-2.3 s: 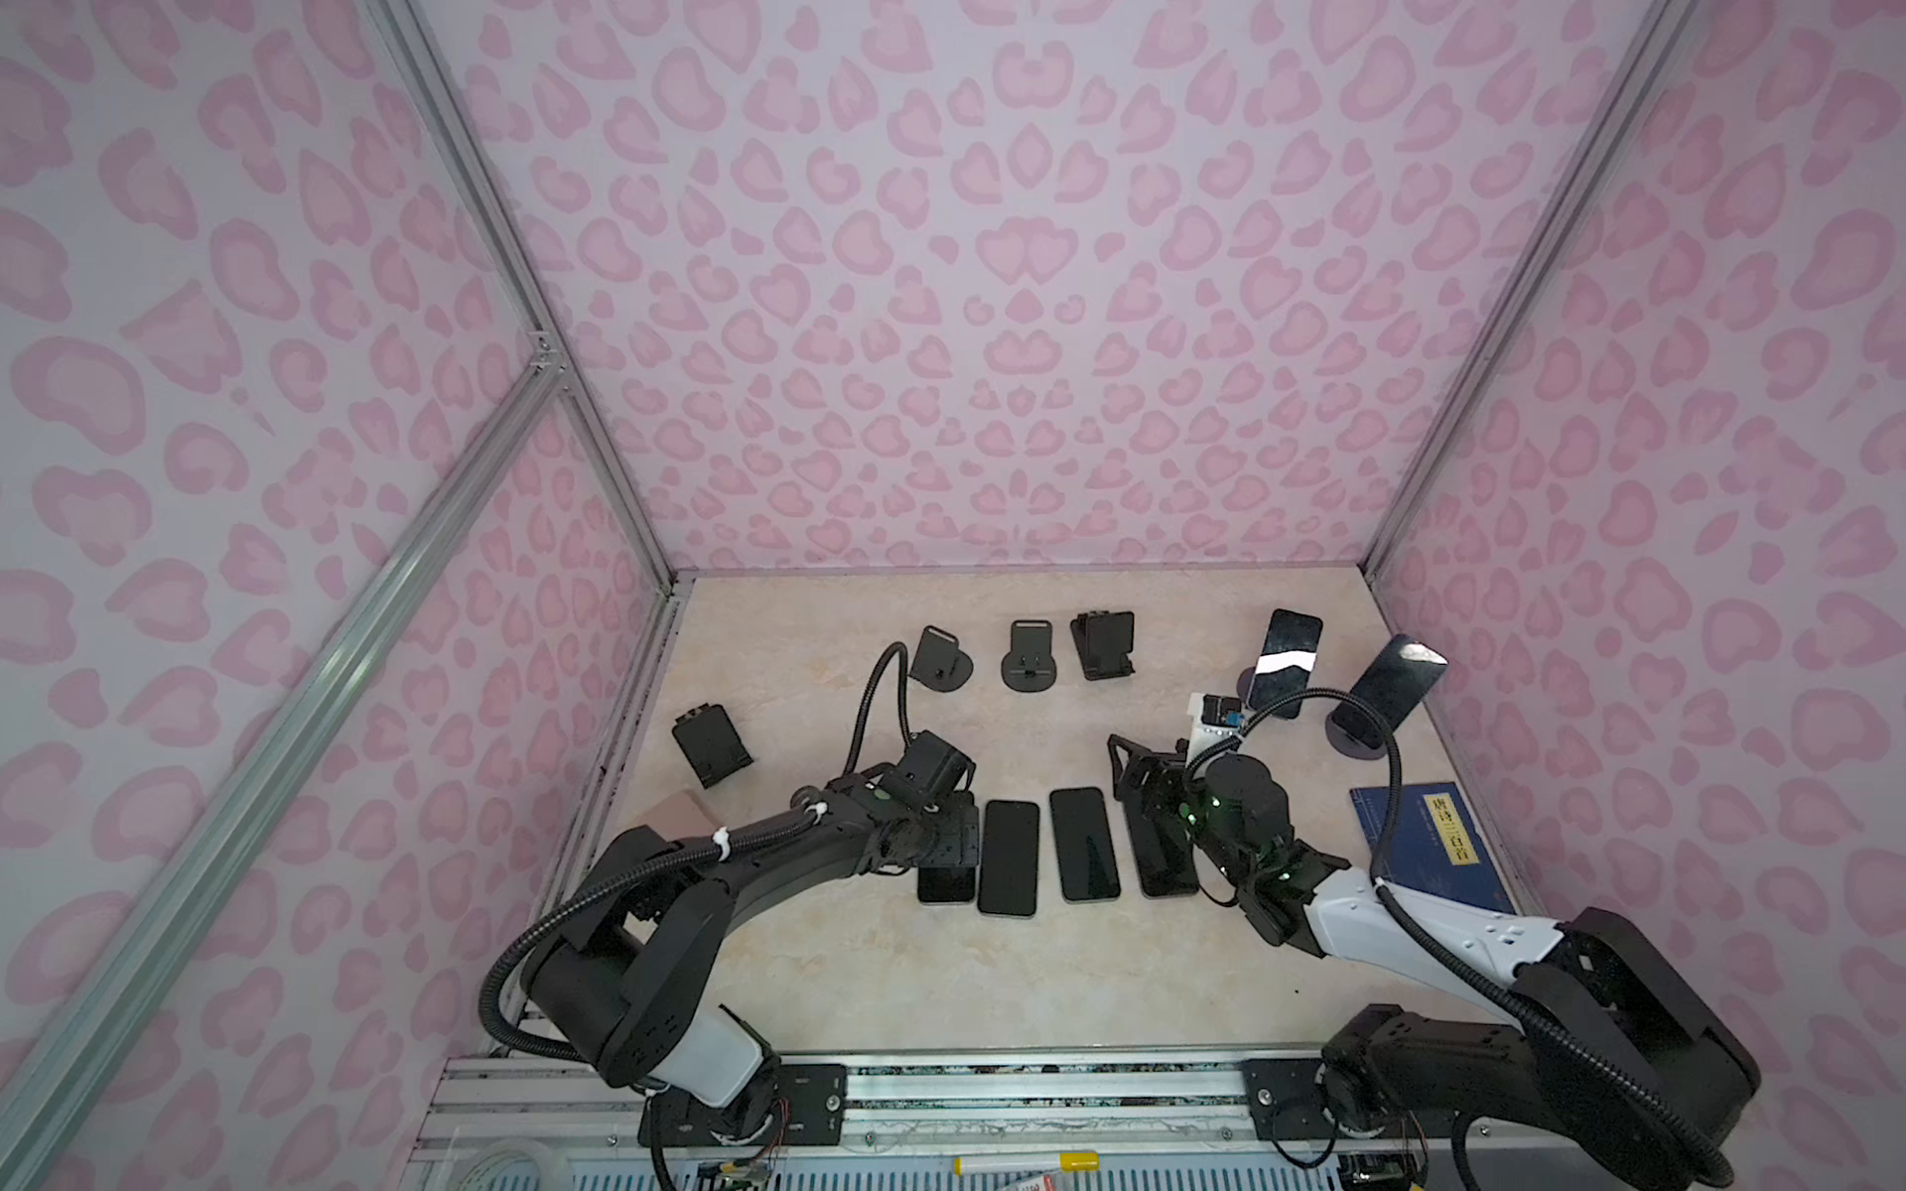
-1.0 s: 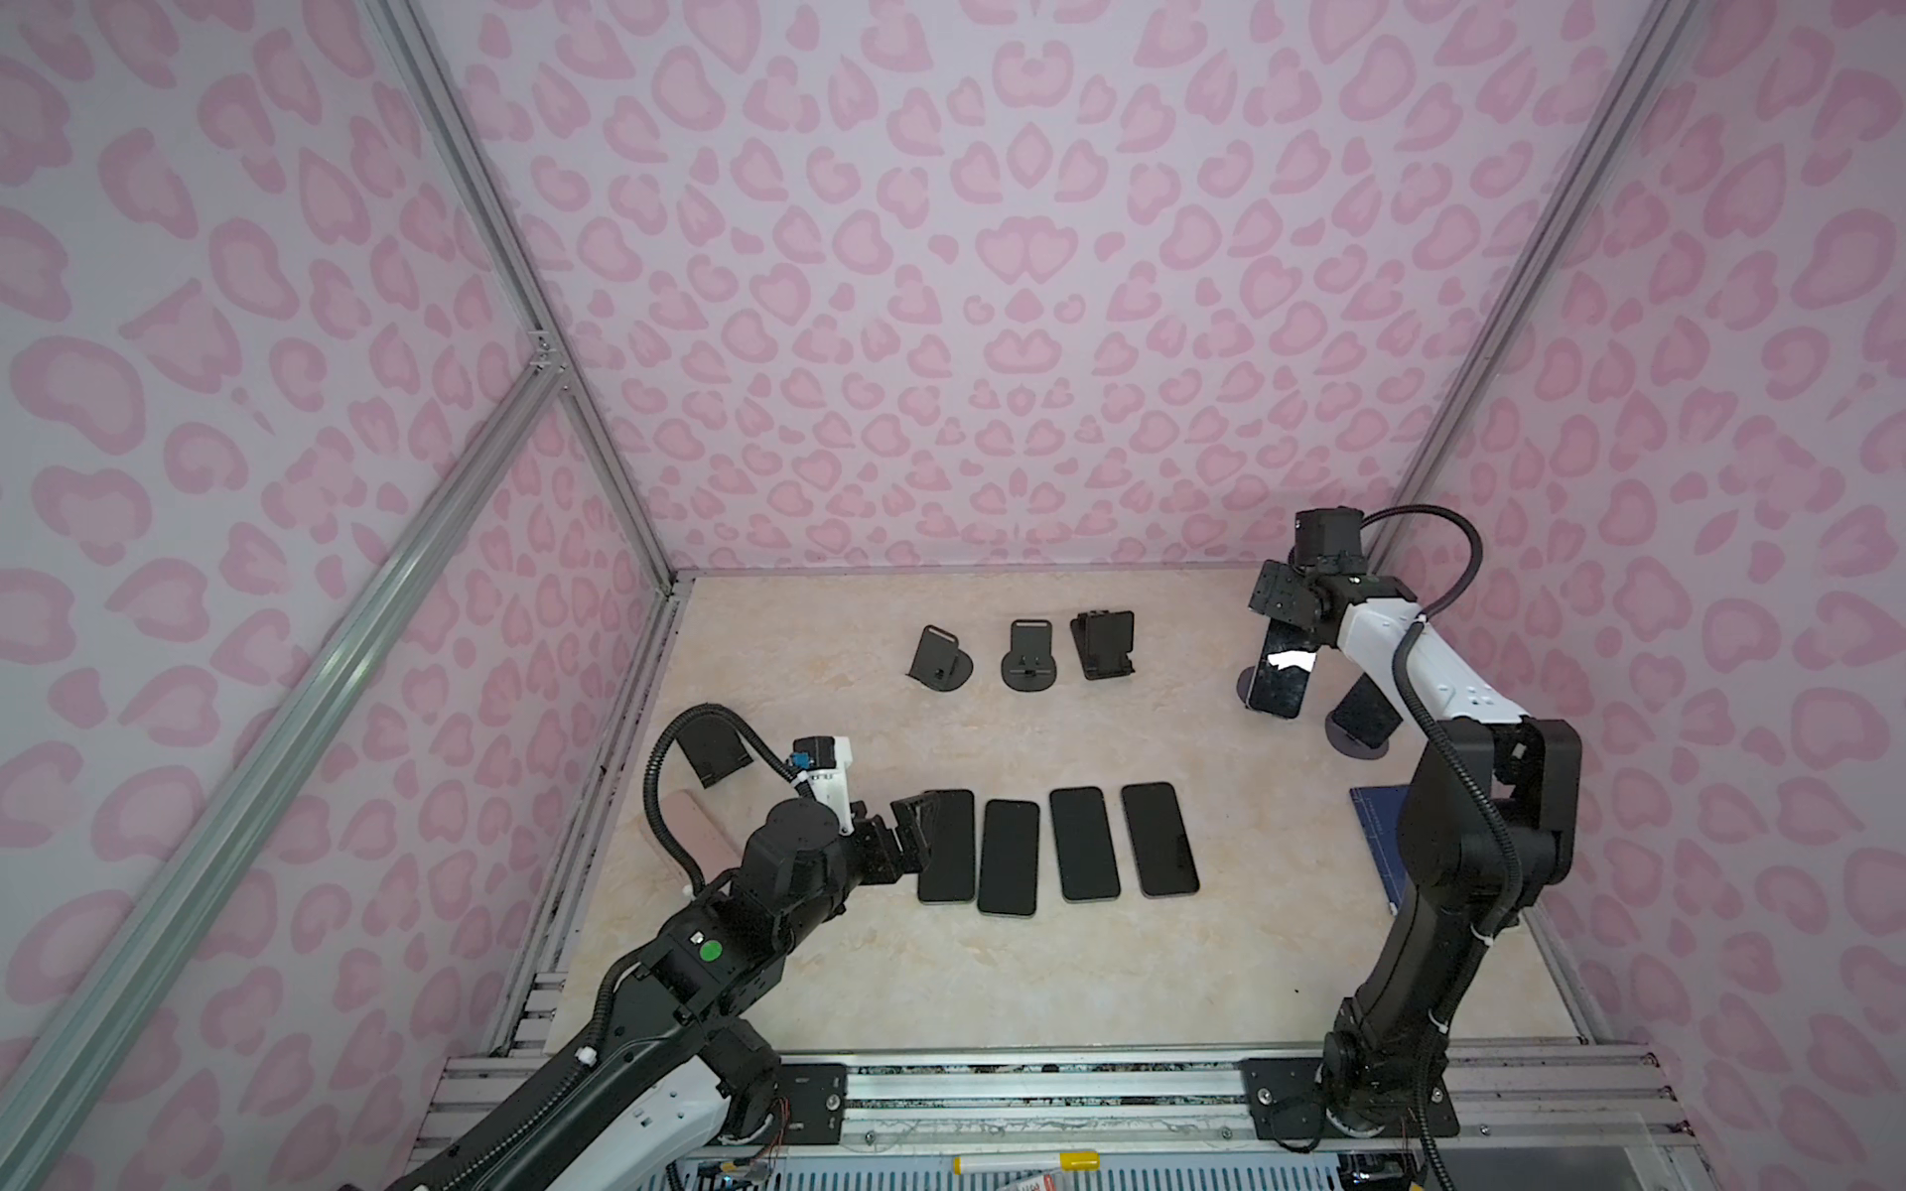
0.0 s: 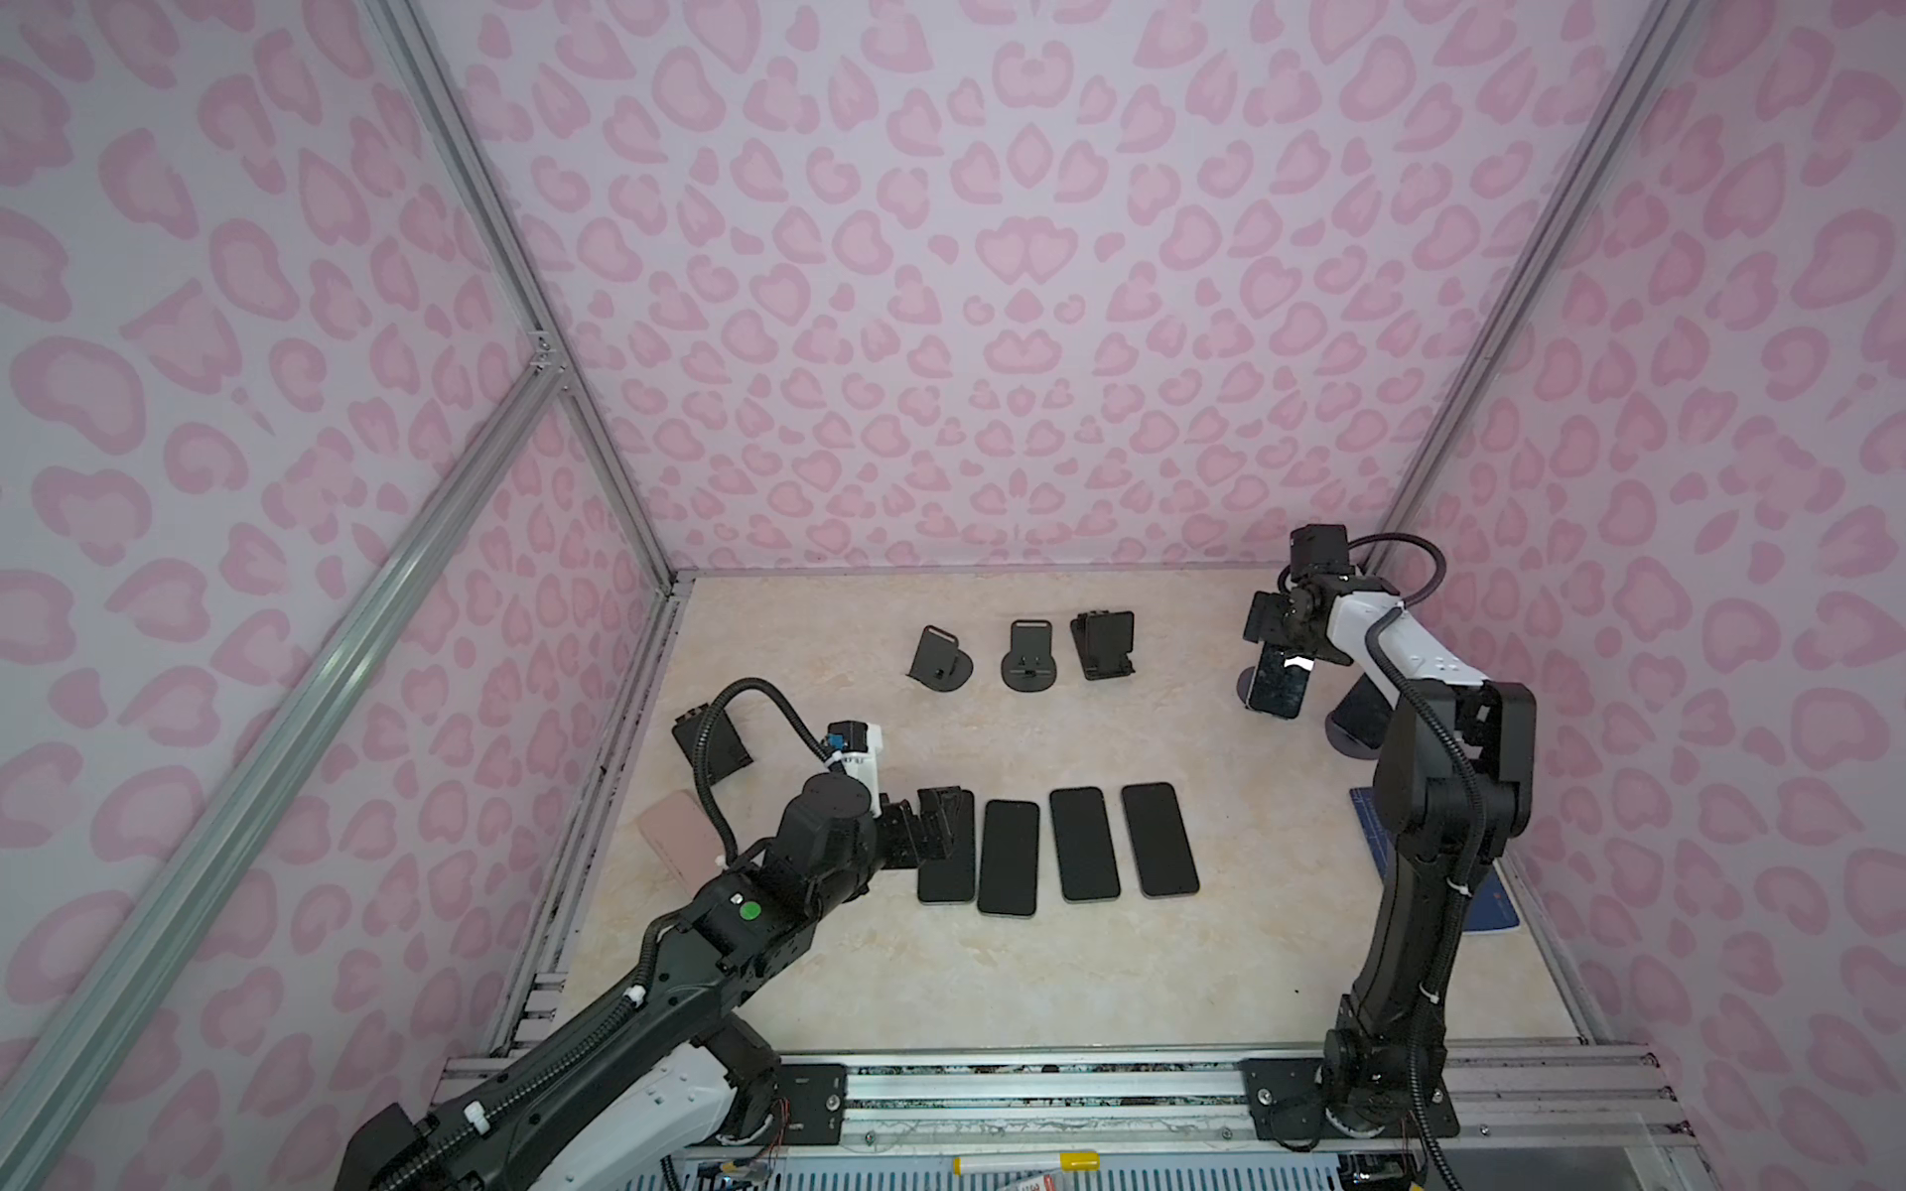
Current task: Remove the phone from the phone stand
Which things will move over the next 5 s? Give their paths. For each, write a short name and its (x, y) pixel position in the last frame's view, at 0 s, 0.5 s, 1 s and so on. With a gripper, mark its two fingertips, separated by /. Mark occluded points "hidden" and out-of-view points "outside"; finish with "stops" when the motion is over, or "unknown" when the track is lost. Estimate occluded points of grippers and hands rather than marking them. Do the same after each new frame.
black phone with glossy screen: (1284, 661) (1284, 661) (1284, 661) (1287, 646) (1262, 687) (1241, 792) (1230, 839) stops
robot's right gripper: (1259, 628)/(1325, 644) (1264, 630)/(1311, 641) (1266, 626)/(1315, 638) (1269, 606)/(1321, 617) (1223, 665)/(1280, 667) (1208, 781)/(1262, 783) (1197, 808)/(1250, 809) (1193, 810)/(1244, 810) (1184, 803)/(1239, 803) (1184, 803)/(1241, 803) (1197, 771)/(1260, 773)

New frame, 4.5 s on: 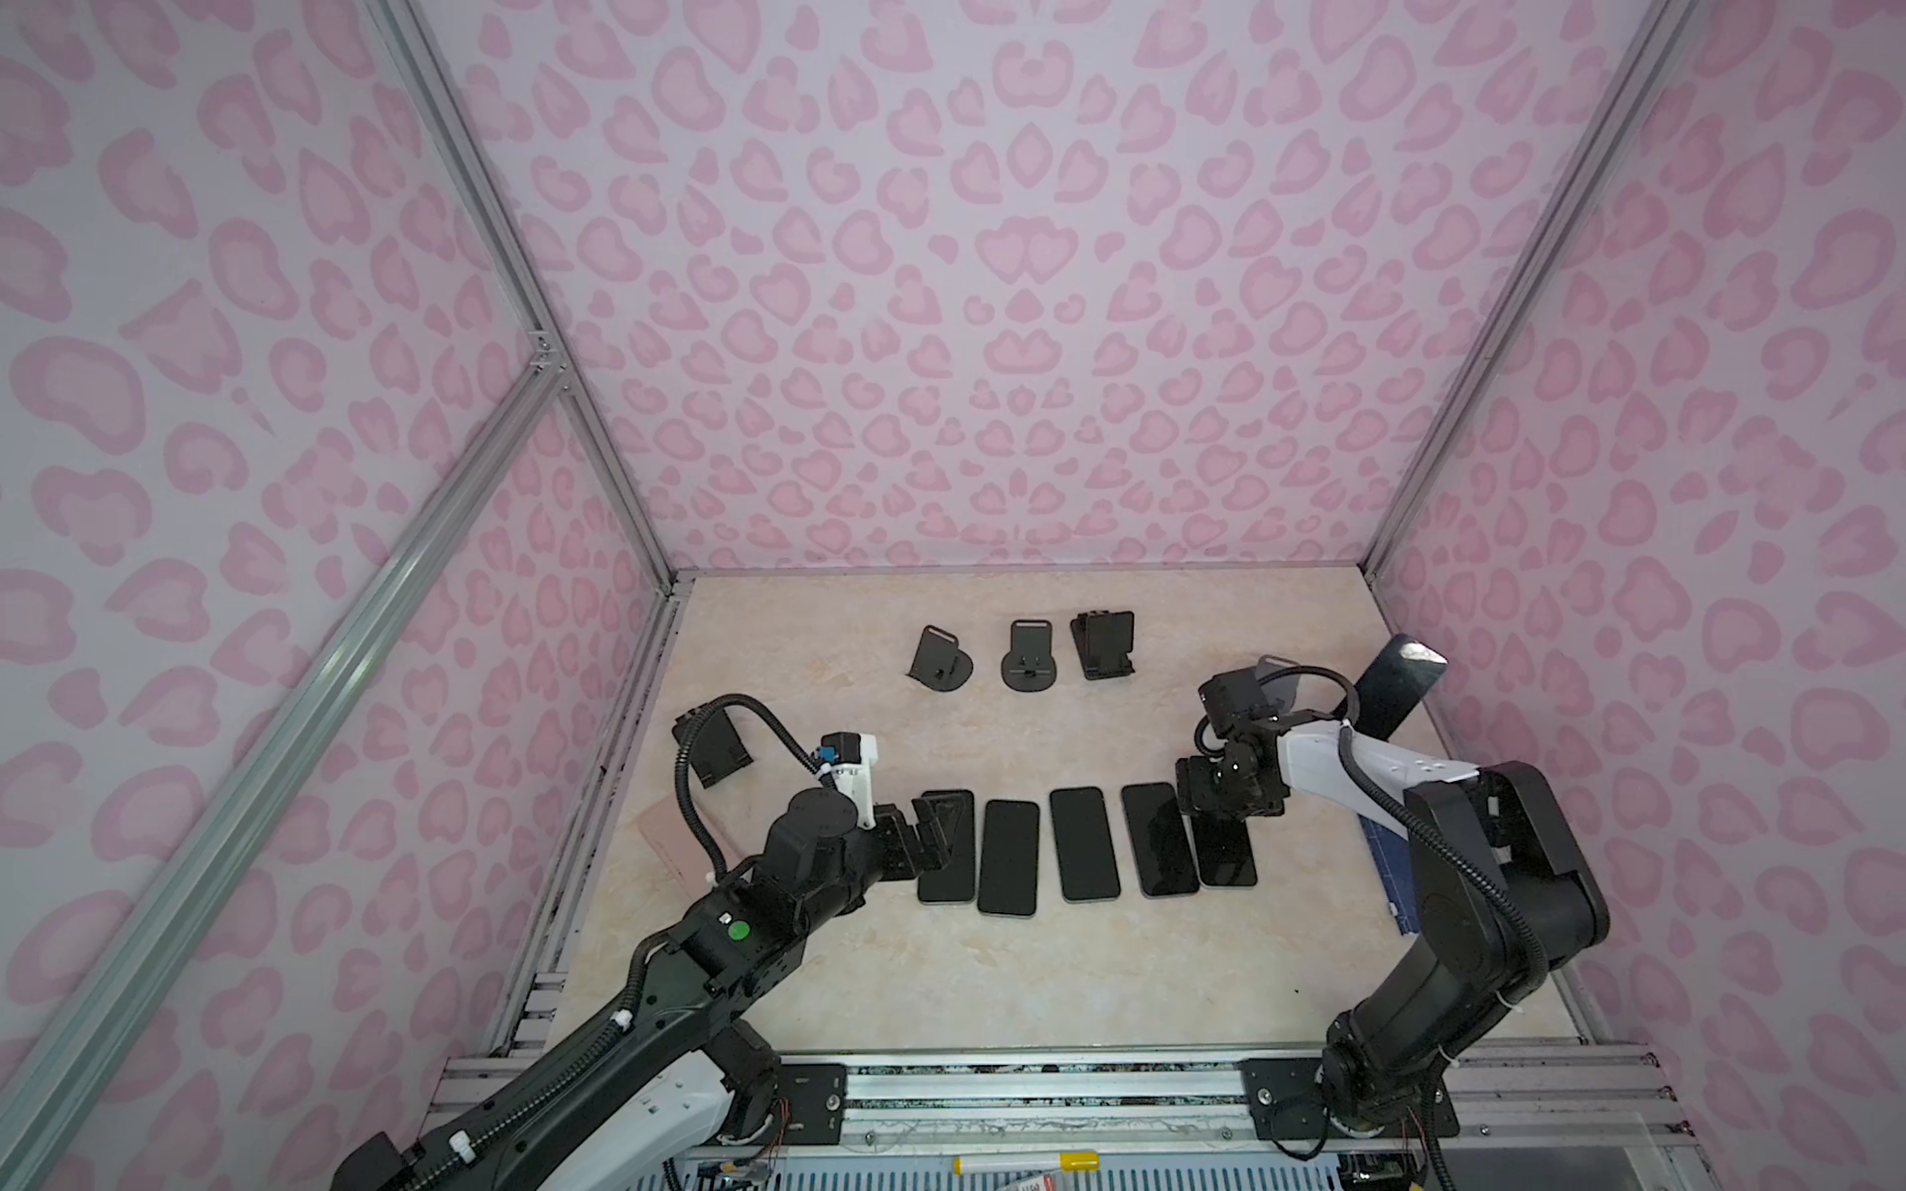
robot's right gripper: (1184, 803)/(1241, 803) (1200, 767)/(1264, 769) (1296, 686)/(1379, 712) (1408, 637)/(1492, 686) (1399, 637)/(1478, 682) (1288, 691)/(1348, 717) (1267, 704)/(1315, 718) (1270, 704)/(1317, 717) (1274, 708)/(1323, 720) (1281, 711)/(1328, 724) (1287, 722)/(1335, 736)

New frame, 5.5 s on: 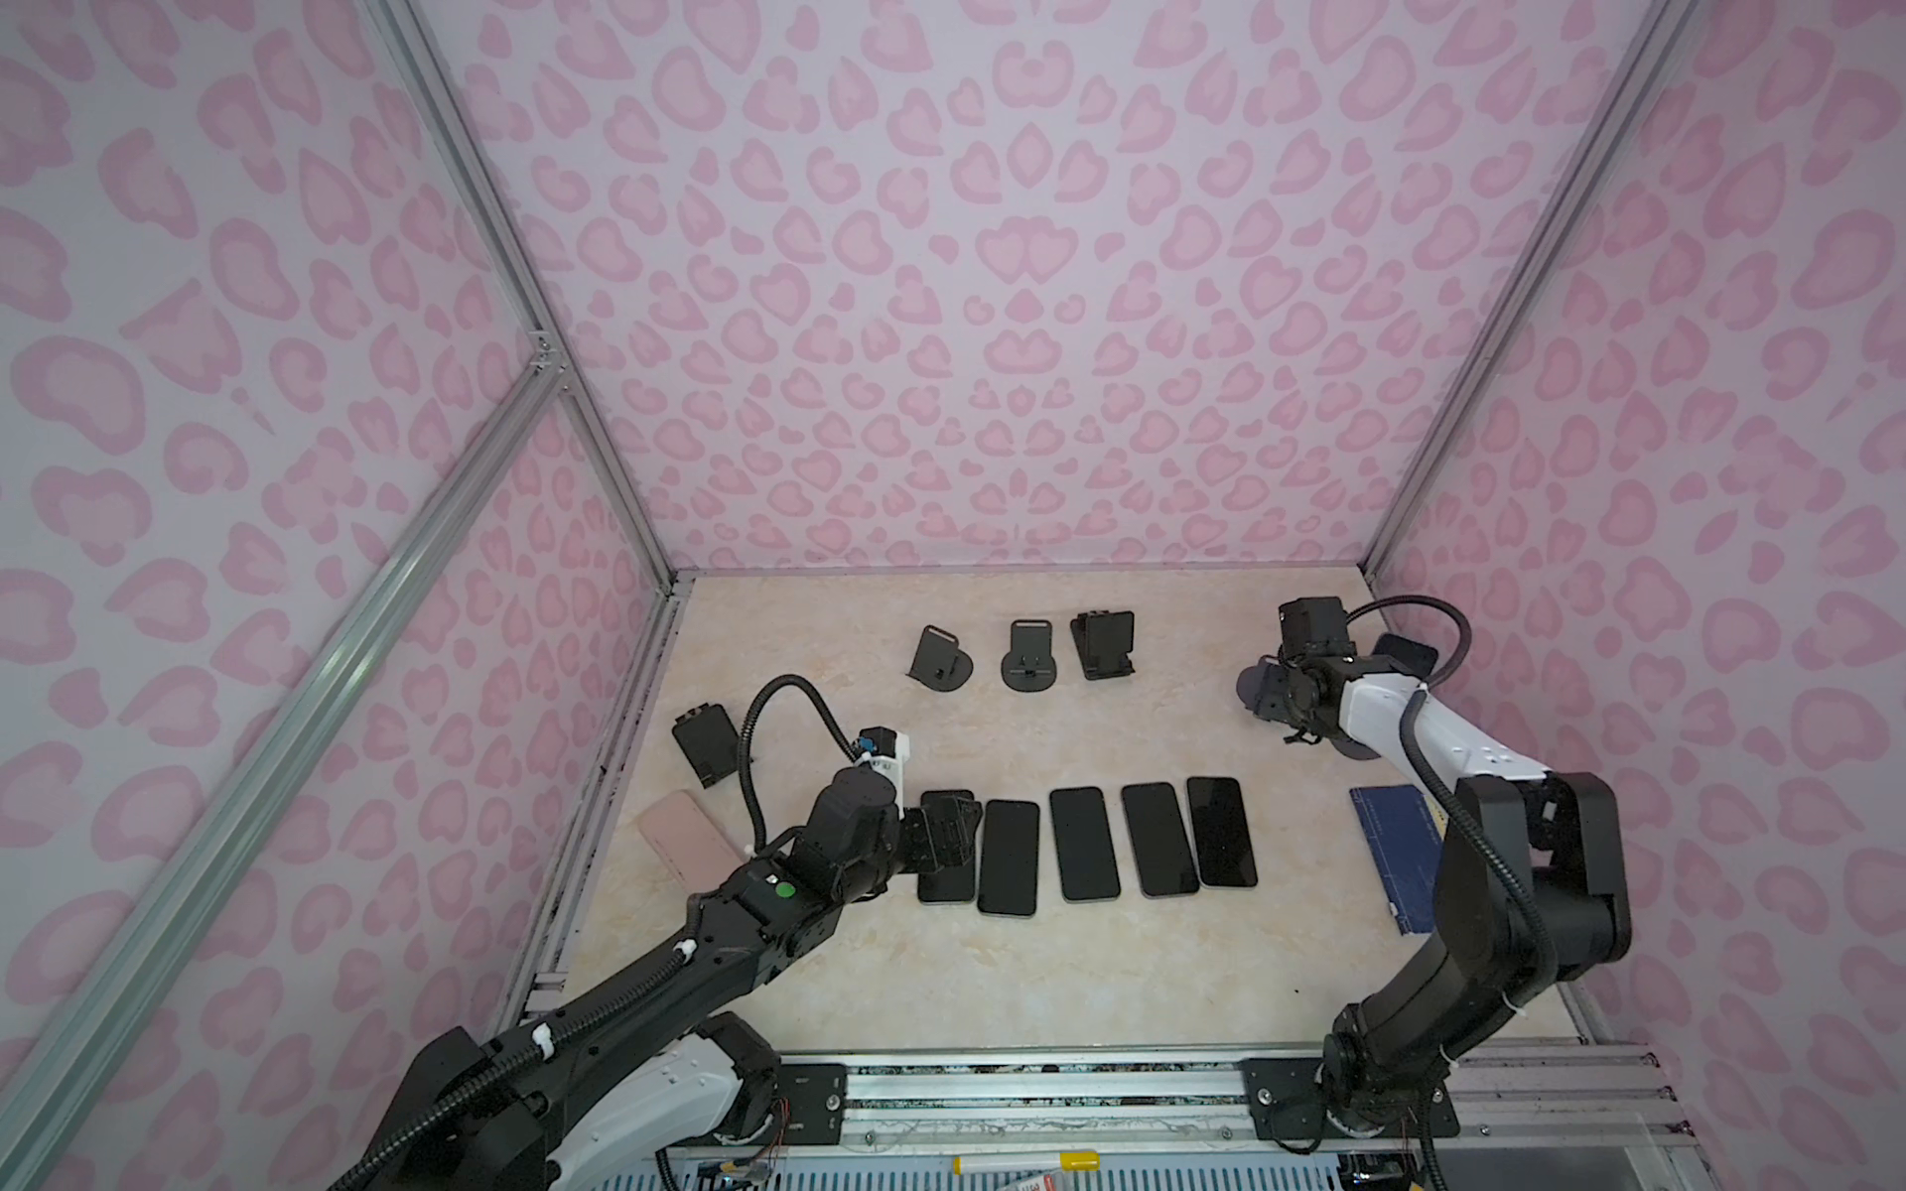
black phone with glossy screen: (1385, 691) (1385, 691) (1385, 691) (1385, 691) (1385, 691) (1385, 691) (1379, 675) (1344, 676) (1301, 720) (1270, 720) (1287, 761)
robot's left gripper: (914, 813)/(980, 809) (920, 811)/(984, 808) (922, 810)/(985, 807) (923, 806)/(985, 804) (923, 804)/(985, 801) (918, 802)/(980, 799) (912, 798)/(974, 794) (899, 795)/(960, 791) (893, 799)/(954, 794) stops
robot's right gripper: (1278, 701)/(1332, 716) (1377, 652)/(1459, 685) (1373, 644)/(1454, 674) (1361, 648)/(1438, 673) (1365, 663)/(1429, 684) (1364, 662)/(1419, 680) (1365, 647)/(1422, 665) (1317, 652)/(1377, 665) (1279, 699)/(1338, 709) (1232, 687)/(1289, 691) (1260, 730)/(1318, 735)

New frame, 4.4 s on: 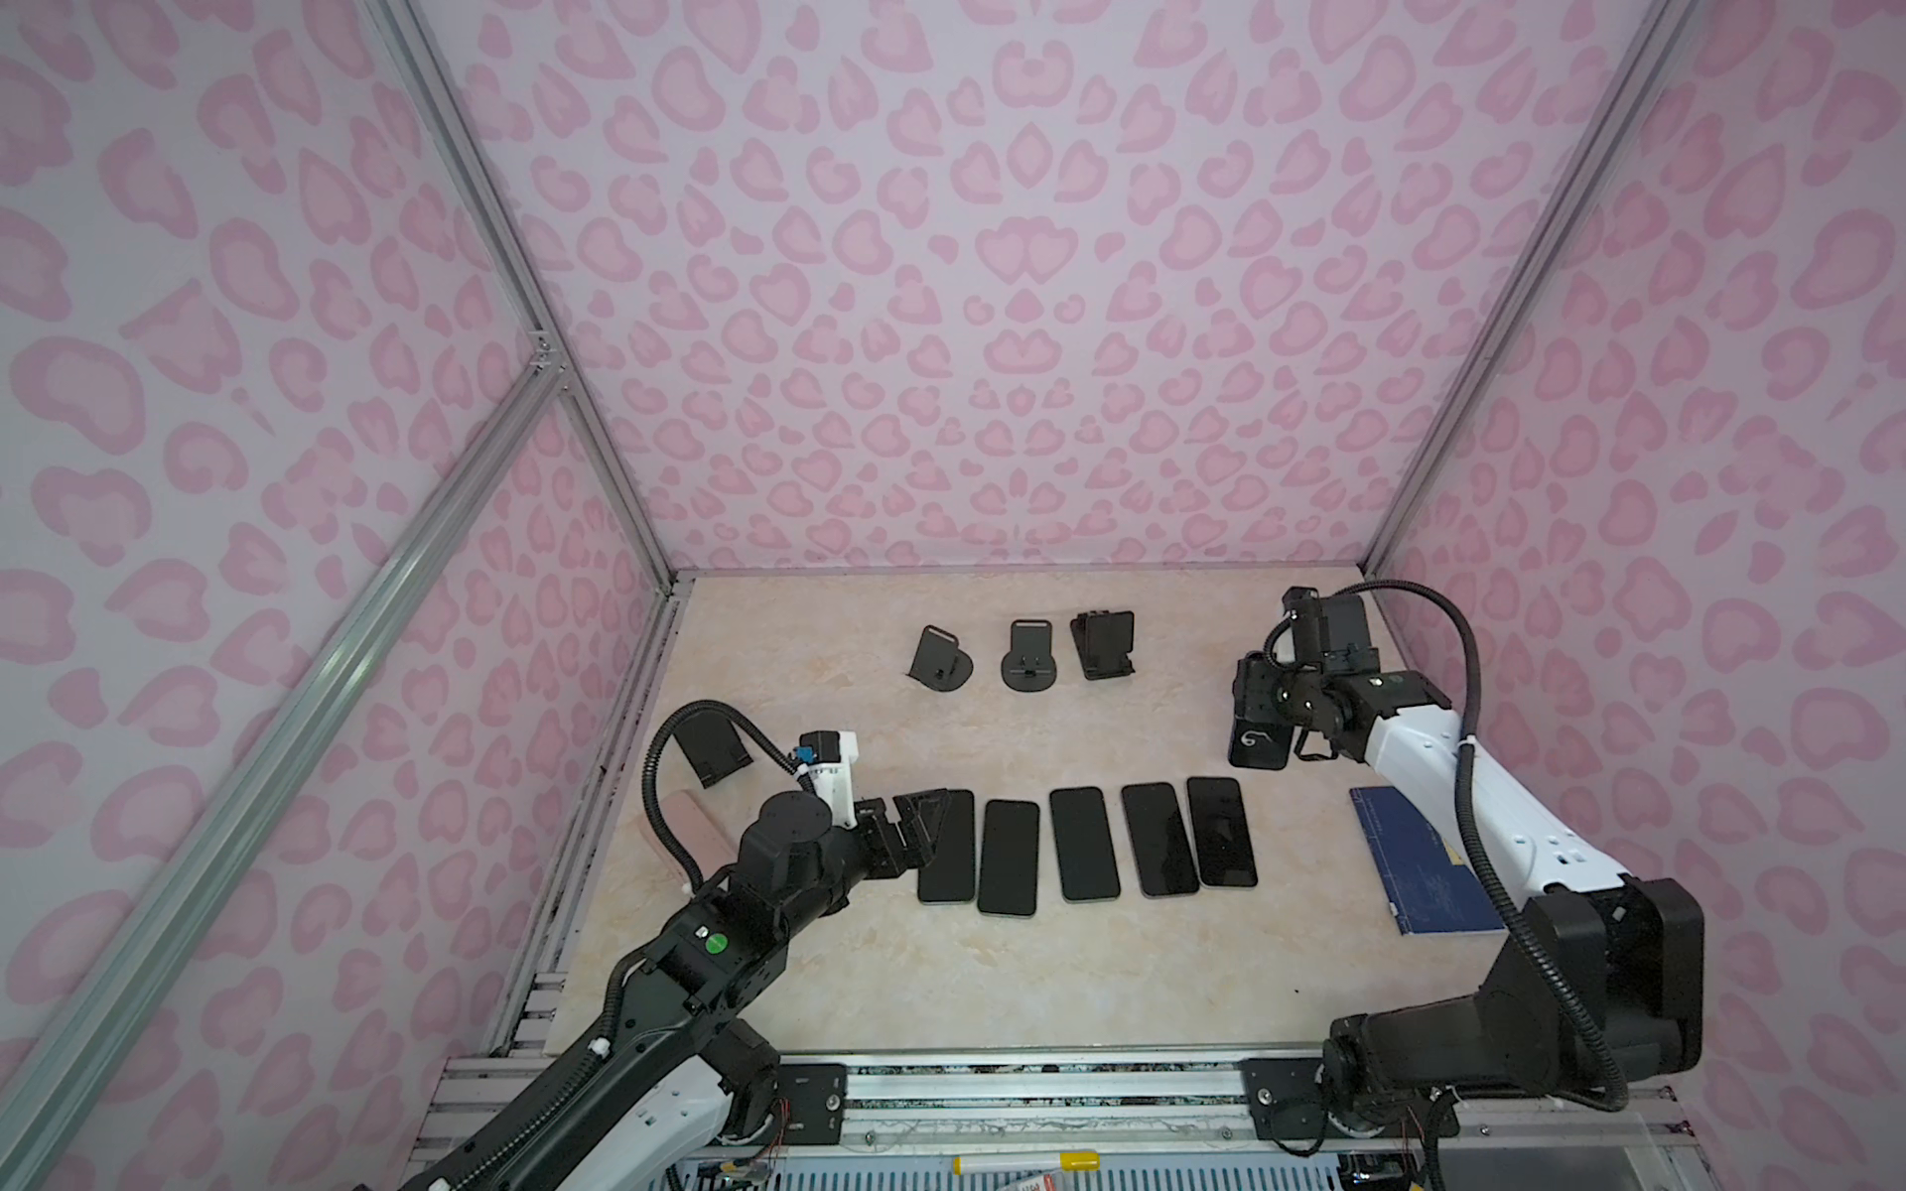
black phone with glossy screen: (1266, 709) (1282, 750) (1292, 790) (1290, 822) stops
robot's left gripper: (885, 802)/(946, 794) (879, 804)/(941, 794) (883, 793)/(945, 783) (887, 787)/(948, 778) (887, 788)/(949, 781) (887, 788)/(948, 781) (879, 777)/(943, 769) (856, 717)/(930, 703) (797, 681)/(882, 668) (743, 739)/(829, 711) (729, 758)/(811, 738)
robot's right gripper: (1238, 687)/(1295, 692) (1249, 710)/(1307, 715) (1269, 770)/(1325, 772) (1259, 805)/(1314, 804) (1252, 814)/(1306, 815) (1253, 814)/(1309, 814) (1262, 766)/(1330, 769) (1225, 700)/(1299, 698) (1198, 682)/(1273, 689) (1191, 687)/(1264, 684) (1196, 678)/(1264, 667)

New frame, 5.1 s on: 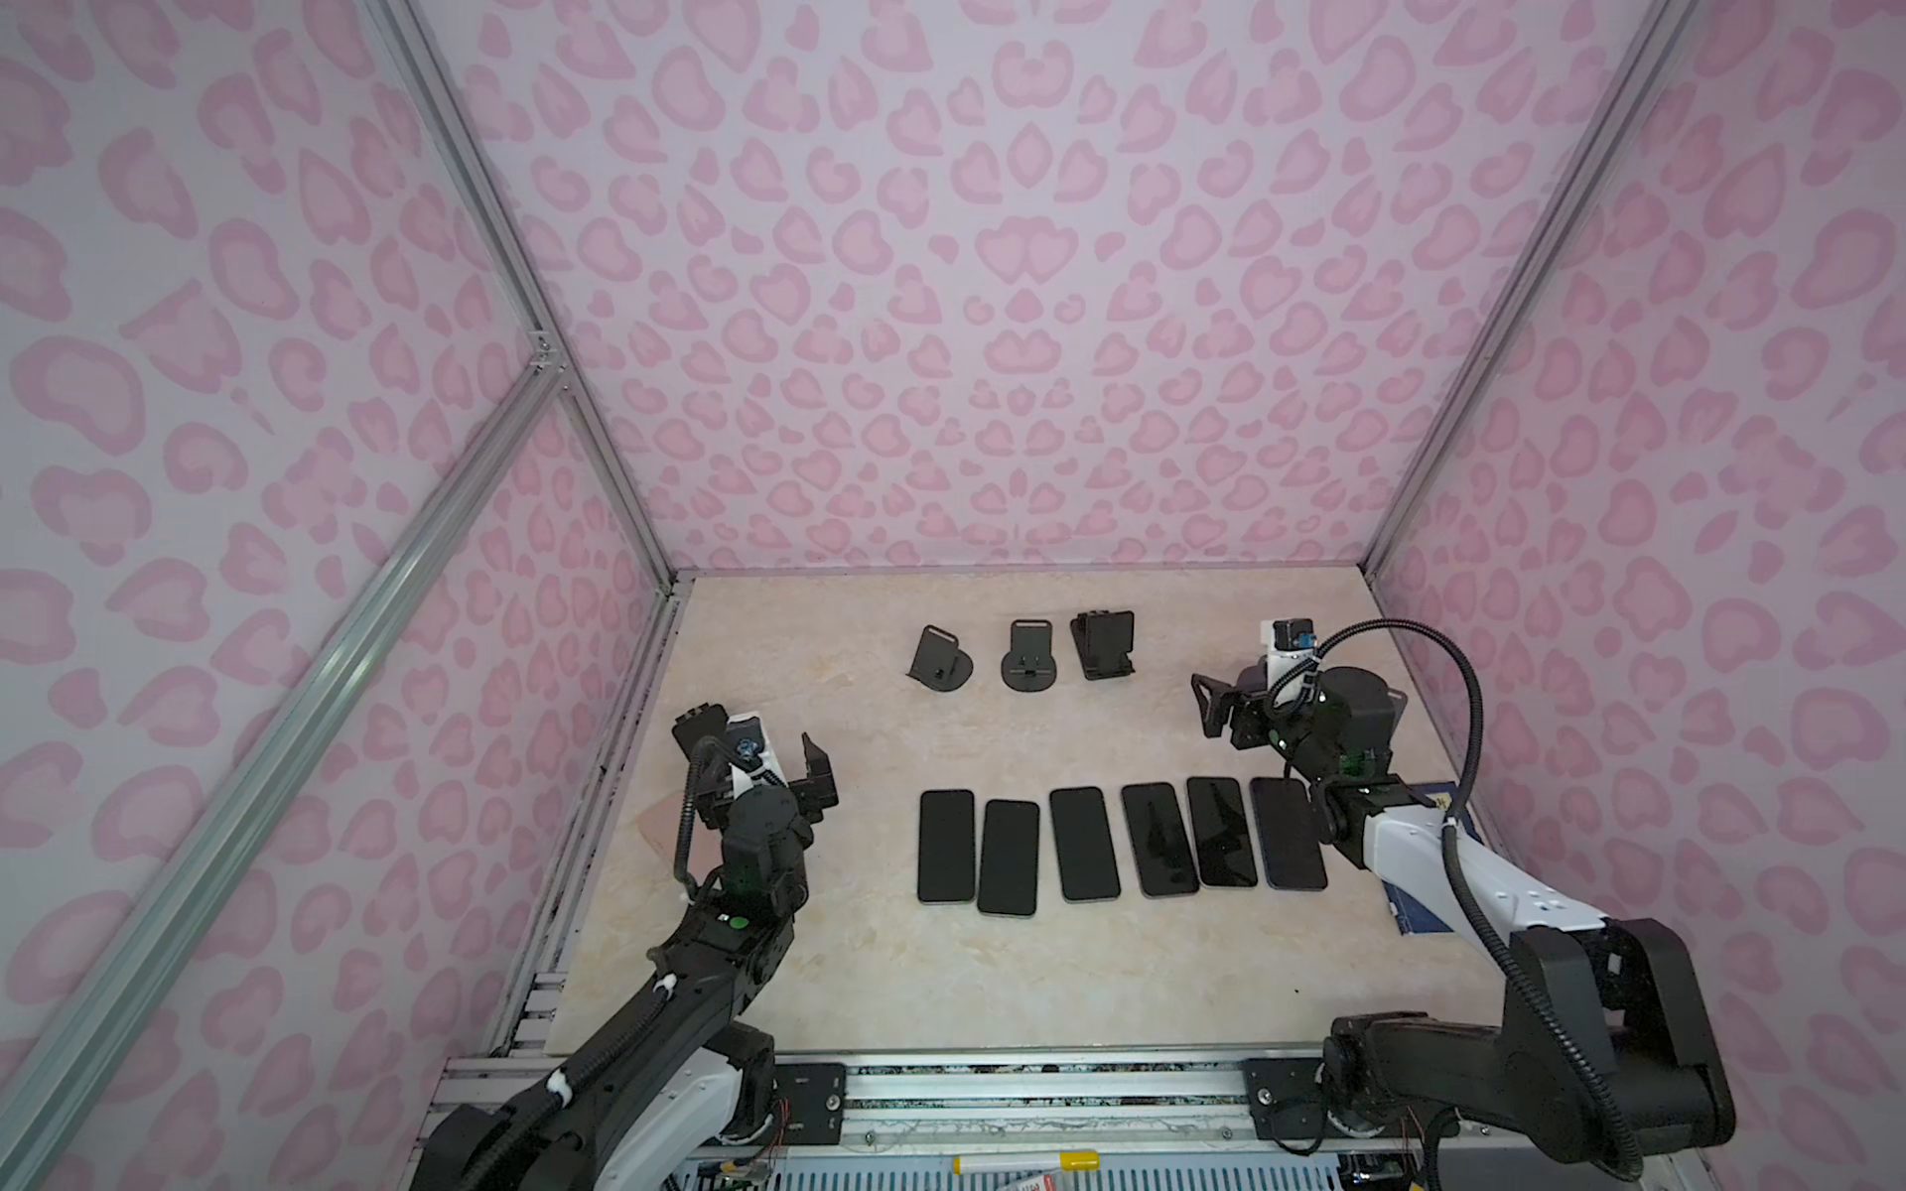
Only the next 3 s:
robot's right gripper: (1195, 678)/(1262, 668) (1250, 694)/(1326, 694) (1249, 719)/(1322, 720) stops

